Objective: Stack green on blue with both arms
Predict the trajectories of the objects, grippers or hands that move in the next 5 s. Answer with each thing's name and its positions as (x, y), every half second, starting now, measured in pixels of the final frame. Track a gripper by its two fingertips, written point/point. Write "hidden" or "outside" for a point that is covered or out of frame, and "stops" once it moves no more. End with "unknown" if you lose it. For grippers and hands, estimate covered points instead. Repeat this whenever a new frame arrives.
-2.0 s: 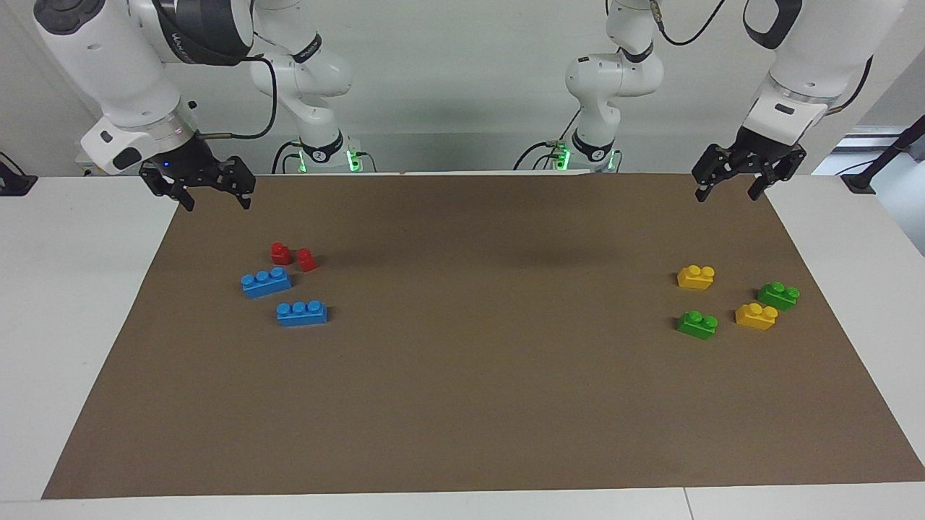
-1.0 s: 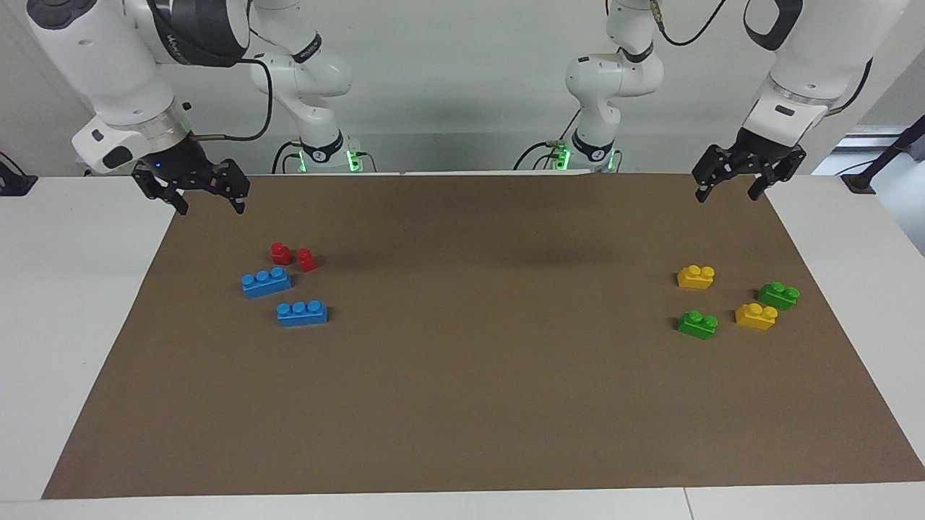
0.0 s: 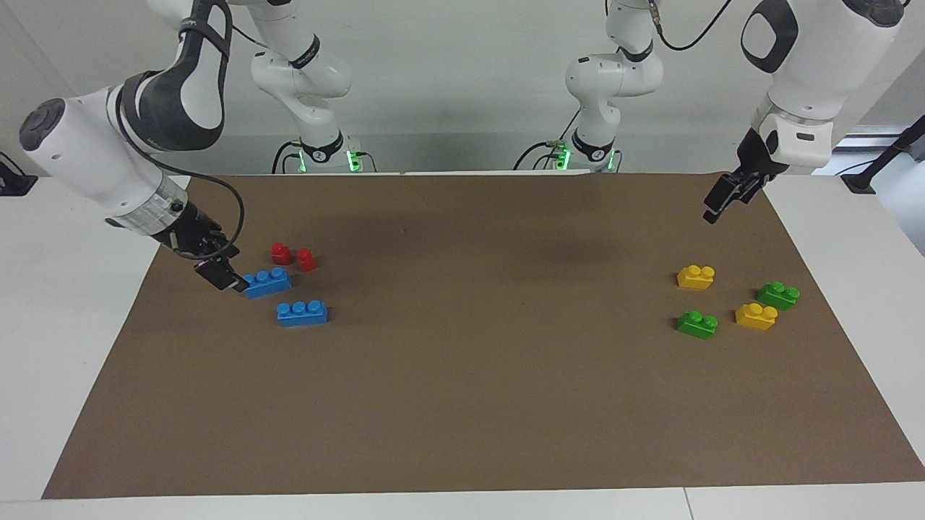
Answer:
long blue brick: (302, 313) (302, 313) (302, 313) (302, 313) (302, 313) (302, 313) (302, 313) (302, 313) (324, 307) (406, 295) (475, 287)
green brick: (697, 325) (697, 325) (697, 325) (697, 325) (697, 325) (697, 325) (697, 325) (698, 324) (697, 312) (668, 282) (614, 267)
robot's left gripper: (713, 219)/(744, 200) (728, 268)/(739, 238) (730, 311)/(733, 277) (725, 339)/(722, 304) (710, 346)/(708, 312) (707, 346)/(705, 311) (706, 342)/(705, 317) (707, 337)/(706, 324) (712, 324)/(712, 311) (684, 292)/(683, 279) (627, 279)/(626, 265)
robot's right gripper: (236, 256)/(246, 287) (249, 277)/(252, 312) (261, 287)/(258, 325) (273, 288)/(270, 325) (281, 289)/(280, 326) (285, 292)/(285, 328) (287, 297)/(287, 332) (294, 305)/(293, 327) (301, 311)/(302, 324) (396, 296)/(397, 309) (468, 288)/(470, 301)

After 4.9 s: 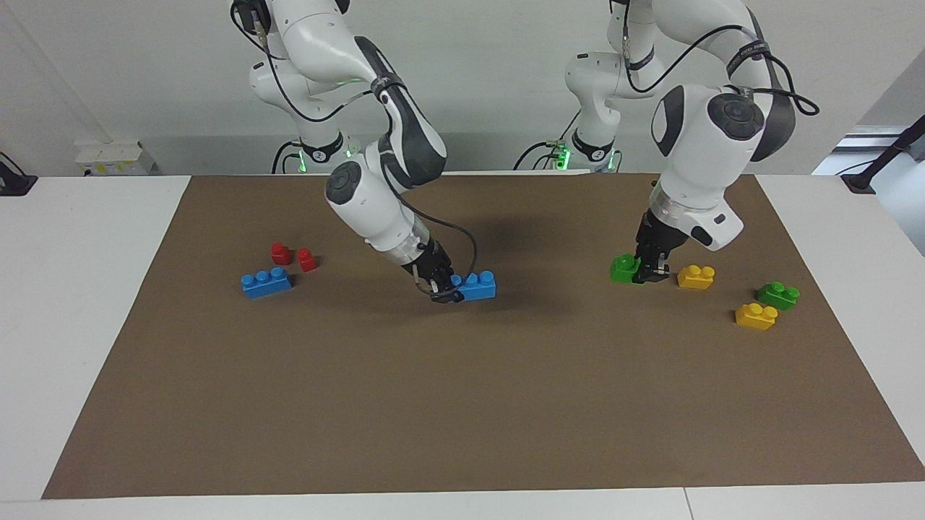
long blue brick: (473, 286) (481, 290) (487, 294) stops
green brick: (629, 269) (578, 262) (532, 258) (514, 265) (505, 280) (499, 284) (496, 288) stops
robot's left gripper: (641, 281)/(639, 268) (599, 274)/(597, 260) (539, 269)/(537, 257) (521, 276)/(520, 264) (514, 292)/(512, 280) (507, 295)/(506, 284) (502, 299)/(501, 288) (505, 304)/(504, 287) (572, 315)/(570, 282) (657, 313)/(667, 282) (689, 298)/(722, 279)
robot's right gripper: (458, 287)/(460, 300) (473, 293)/(475, 305) (477, 292)/(477, 304) (475, 297)/(476, 309) (476, 298)/(477, 310) (476, 298)/(477, 310) (476, 298)/(477, 310) (476, 298)/(477, 310) (469, 293)/(470, 319) (416, 291)/(416, 328) (305, 248)/(328, 273)

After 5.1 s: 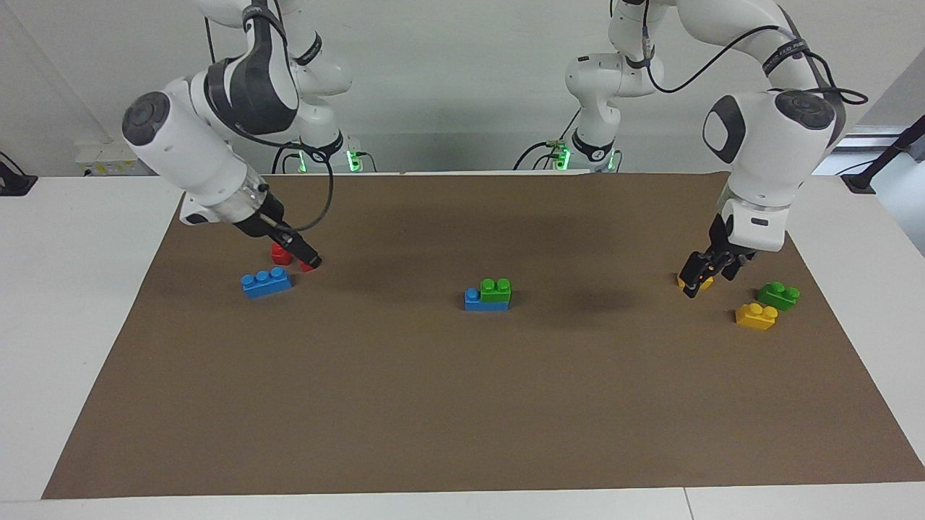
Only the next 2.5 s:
robot's left gripper: (693, 293)/(728, 277) (700, 253)/(748, 248) (701, 233)/(749, 229) (699, 226)/(748, 223) stops
robot's right gripper: (290, 241)/(317, 263) (220, 204)/(268, 205) (201, 211)/(253, 211) (207, 211)/(258, 212) stops

